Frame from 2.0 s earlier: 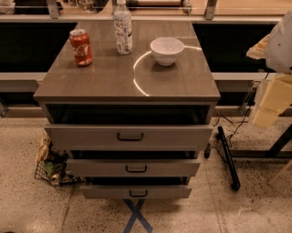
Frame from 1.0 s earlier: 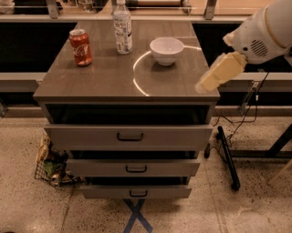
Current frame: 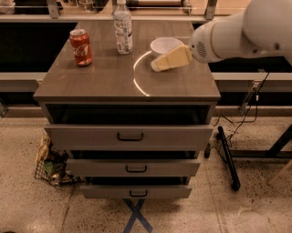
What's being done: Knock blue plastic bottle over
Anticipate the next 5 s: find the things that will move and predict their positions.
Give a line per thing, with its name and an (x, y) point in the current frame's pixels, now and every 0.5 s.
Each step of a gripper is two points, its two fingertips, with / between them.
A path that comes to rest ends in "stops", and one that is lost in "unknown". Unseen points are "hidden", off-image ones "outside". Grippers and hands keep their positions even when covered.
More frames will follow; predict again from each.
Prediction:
robot gripper with yellow fingers: (154, 67)/(193, 35) (150, 51)/(189, 27) (149, 42)/(190, 22) (137, 44)/(182, 24) (125, 46)/(173, 26) (115, 48)/(165, 28) (109, 44)/(157, 26) (103, 40)/(150, 23) (99, 36)/(145, 20) (107, 30)/(136, 19) (110, 27)/(133, 16)

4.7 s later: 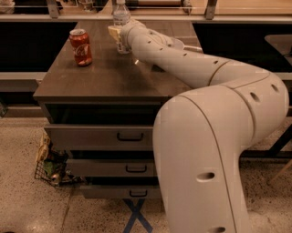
clear plastic bottle: (123, 27) (123, 23) (123, 19) (124, 19) (126, 19) (124, 24) (122, 36) (120, 44) (118, 52) (113, 55) (114, 61)
robot gripper with yellow fingers: (109, 28)/(133, 19) (111, 26)/(133, 15) (112, 24)/(132, 11) (113, 25)/(130, 7) (115, 27)/(128, 5) (116, 36)/(124, 10) (119, 51)/(119, 22) (118, 58)/(114, 31) (118, 66)/(110, 40) (115, 69)/(105, 44) (119, 73)/(103, 49)

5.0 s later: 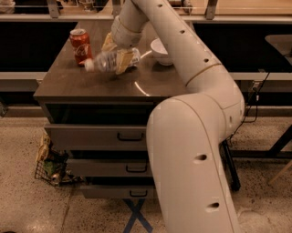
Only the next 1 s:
clear plastic bottle: (114, 61) (111, 67) (115, 67)
robot gripper with yellow fingers: (119, 73)/(103, 49) (129, 77)/(100, 39) (130, 73)/(101, 32)

